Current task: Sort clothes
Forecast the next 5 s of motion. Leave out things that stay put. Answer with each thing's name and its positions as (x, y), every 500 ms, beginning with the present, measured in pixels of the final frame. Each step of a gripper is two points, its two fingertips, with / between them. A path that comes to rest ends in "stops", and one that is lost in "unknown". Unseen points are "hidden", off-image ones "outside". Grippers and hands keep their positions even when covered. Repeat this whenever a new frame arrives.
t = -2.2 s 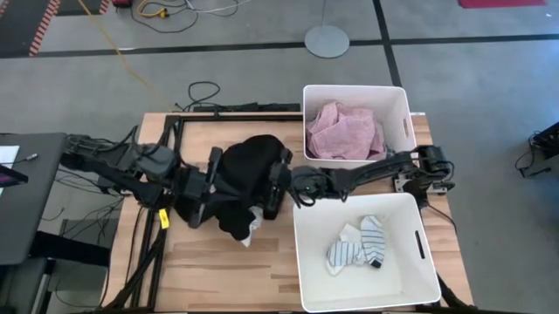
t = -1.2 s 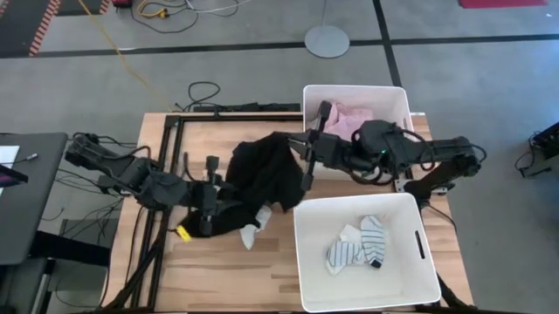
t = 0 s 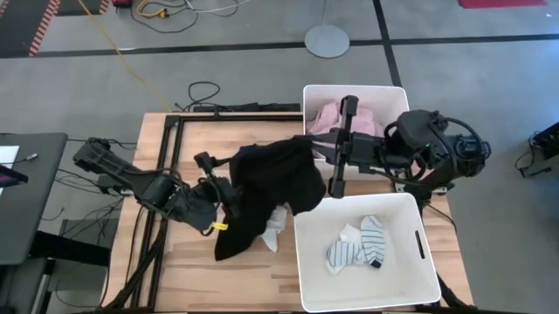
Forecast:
black garment: (269, 189) (273, 196) (277, 202) (276, 205) (258, 191) (240, 177) (232, 174) (240, 179) (244, 177) (270, 154) (311, 122)
robot's left gripper: (238, 156)/(250, 179) (243, 148)/(254, 170) (272, 166)/(275, 189) (287, 175)/(287, 191) (276, 186)/(276, 186) (227, 152)/(227, 153) (222, 146)/(222, 146) (256, 167)/(256, 167) (277, 178)/(277, 178) (280, 152)/(280, 152) (309, 122)/(309, 122)
robot's right gripper: (297, 141)/(297, 141) (298, 153)/(298, 153) (299, 161)/(299, 161) (298, 166)/(298, 166) (298, 170)/(298, 170) (294, 170)/(294, 165) (267, 183)/(266, 174) (253, 187)/(252, 163) (242, 166)/(242, 161) (269, 136)/(269, 136) (322, 97)/(322, 97)

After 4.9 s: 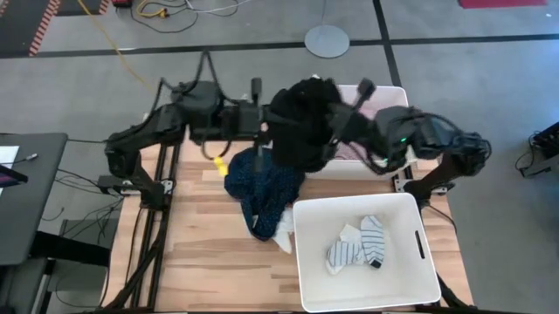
black garment: (304, 124) (322, 124) (325, 133) (325, 140) (324, 143) (324, 146) (327, 148) stops
robot's left gripper: (302, 126)/(302, 126) (324, 109)/(324, 109) (326, 121)/(326, 121) (317, 123)/(317, 123) (314, 126)/(314, 126) (315, 123)/(315, 124) (322, 119)/(322, 119) (328, 123)/(328, 126) (327, 117)/(324, 137) (324, 125)/(321, 142) (308, 131)/(303, 150)
robot's right gripper: (314, 102)/(314, 102) (344, 89)/(344, 89) (360, 96)/(360, 96) (362, 107)/(363, 106) (356, 115)/(368, 102) (360, 116)/(372, 103) (362, 115)/(373, 104) (349, 124)/(359, 113) (347, 134)/(355, 122) (335, 147)/(341, 135) (339, 137)/(340, 136)

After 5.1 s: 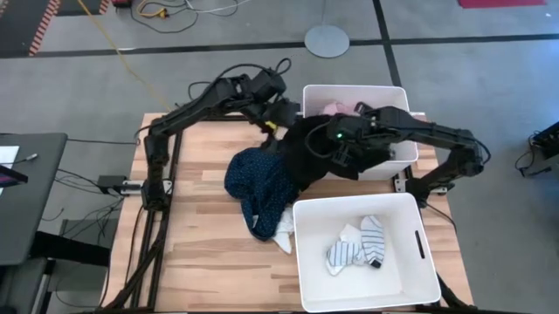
robot's left gripper: (298, 135)/(293, 153) (268, 151)/(263, 172) (254, 182)/(247, 206) (234, 199)/(229, 222) (233, 210)/(231, 233) (235, 209)/(235, 230) stops
robot's right gripper: (343, 131)/(343, 131) (386, 108)/(387, 108) (391, 130)/(395, 127) (385, 124)/(394, 118) (351, 155)/(354, 144) (332, 166)/(333, 155) (328, 166)/(330, 152) (327, 158)/(327, 157) (352, 115)/(353, 115) (363, 125)/(364, 124) (357, 139)/(358, 139)

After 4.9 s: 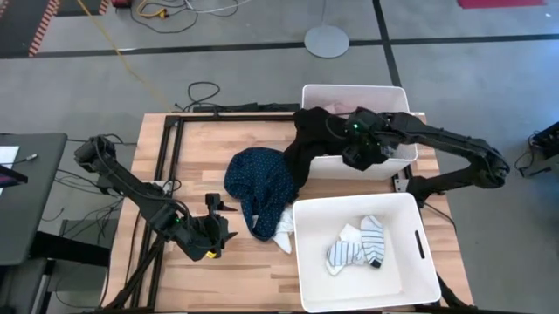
black garment: (332, 141) (334, 142) (334, 143) (334, 143) (334, 143) (334, 143) (334, 143) (339, 136) (354, 126) (355, 133) (355, 133)
robot's right gripper: (358, 140)/(358, 139) (357, 129)/(360, 126) (330, 139)/(336, 125) (311, 141)/(316, 126) (307, 141)/(310, 130) (307, 148)/(309, 137) (306, 138)/(309, 130) (310, 121)/(310, 121) (363, 102)/(363, 102) (351, 131)/(352, 129) (353, 127)/(359, 121)

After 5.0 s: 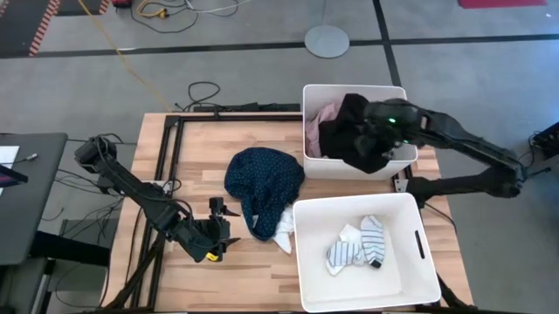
robot's left gripper: (241, 217)/(240, 238) (241, 217)/(240, 238) (241, 217)/(240, 238) (241, 217)/(240, 238) (241, 217)/(240, 238) (241, 216)/(240, 238) (241, 217)/(240, 238) (241, 218)/(240, 239) (241, 218)/(240, 239) (248, 201)/(250, 222) (257, 176)/(263, 194)
robot's right gripper: (353, 127)/(359, 121) (357, 170)/(360, 160) (356, 175)/(359, 164) (359, 163)/(362, 154) (363, 144)/(364, 141) (357, 129)/(358, 128) (348, 139)/(349, 138) (343, 146)/(344, 144) (344, 141)/(346, 138) (355, 144)/(362, 132) (354, 169)/(357, 154)

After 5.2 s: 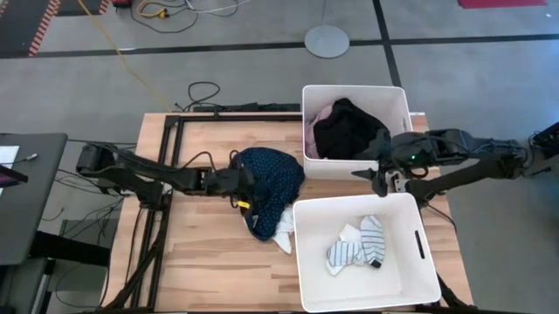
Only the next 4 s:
navy dotted garment: (265, 188) (265, 189) (263, 190) (265, 193) (269, 197) (264, 197) (271, 190) (299, 165) (306, 159)
robot's left gripper: (262, 180)/(266, 197) (273, 183)/(275, 190) (268, 183)/(268, 183) (263, 175)/(263, 175) (273, 175)/(273, 176) (274, 179)/(274, 179) (274, 178)/(274, 179) (285, 157)/(286, 158) (315, 136)/(316, 137)
robot's right gripper: (351, 174)/(354, 159) (346, 184)/(348, 169) (344, 192)/(345, 176) (333, 199)/(332, 182) (298, 183)/(300, 166) (274, 194)/(273, 182) (276, 164)/(276, 163) (328, 113)/(328, 113) (349, 112)/(349, 112)

